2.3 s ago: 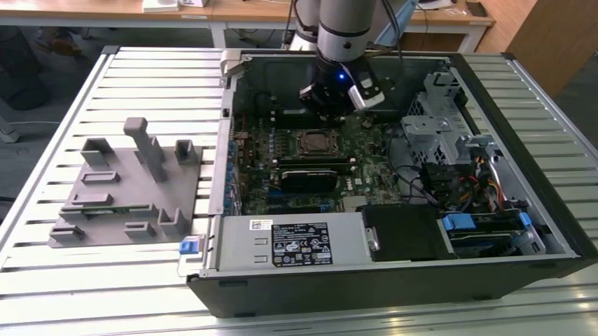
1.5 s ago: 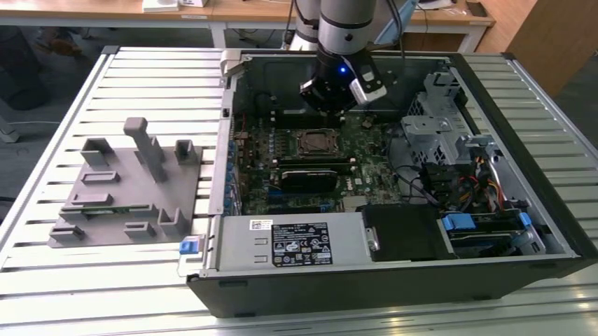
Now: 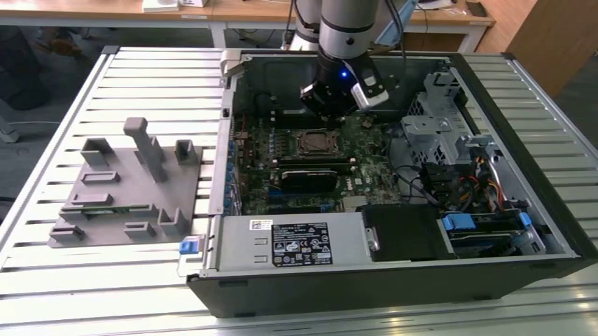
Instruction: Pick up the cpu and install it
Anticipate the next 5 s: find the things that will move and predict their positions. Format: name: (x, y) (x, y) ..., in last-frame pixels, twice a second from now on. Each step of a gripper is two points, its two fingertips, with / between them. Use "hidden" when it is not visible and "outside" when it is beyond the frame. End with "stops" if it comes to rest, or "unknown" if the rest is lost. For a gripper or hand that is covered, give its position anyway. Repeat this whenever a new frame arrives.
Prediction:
gripper: (328, 131)/(328, 131) (329, 129)/(328, 129) (330, 123)/(329, 123) (331, 126)/(330, 126) (331, 131)/(331, 131) (331, 135)/(330, 135) (331, 140)/(331, 140) (327, 142)/(327, 142) (327, 146)/(326, 146) (319, 148)/(319, 148) (314, 149)/(314, 149)

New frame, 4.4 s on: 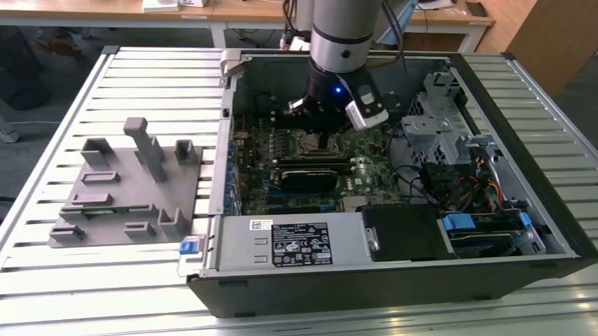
gripper: (321, 148)/(320, 148) (315, 149)/(314, 149) (313, 150)/(313, 150) (312, 153)/(312, 153) (311, 153)/(311, 153) (308, 155)/(308, 155) stops

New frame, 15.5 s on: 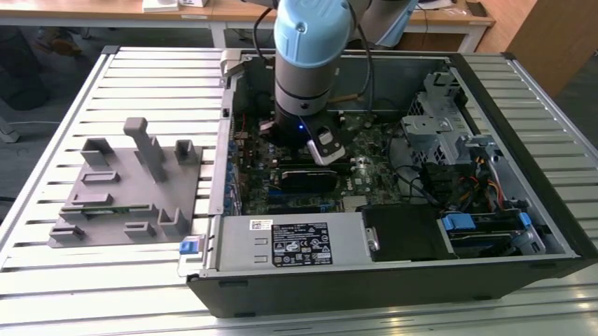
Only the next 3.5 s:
gripper: (293, 154)/(292, 154) (292, 153)/(292, 153) (292, 152)/(291, 152) (291, 151)/(291, 151) (291, 149)/(291, 149) (291, 145)/(291, 145) (292, 142)/(291, 142) (292, 137)/(292, 137)

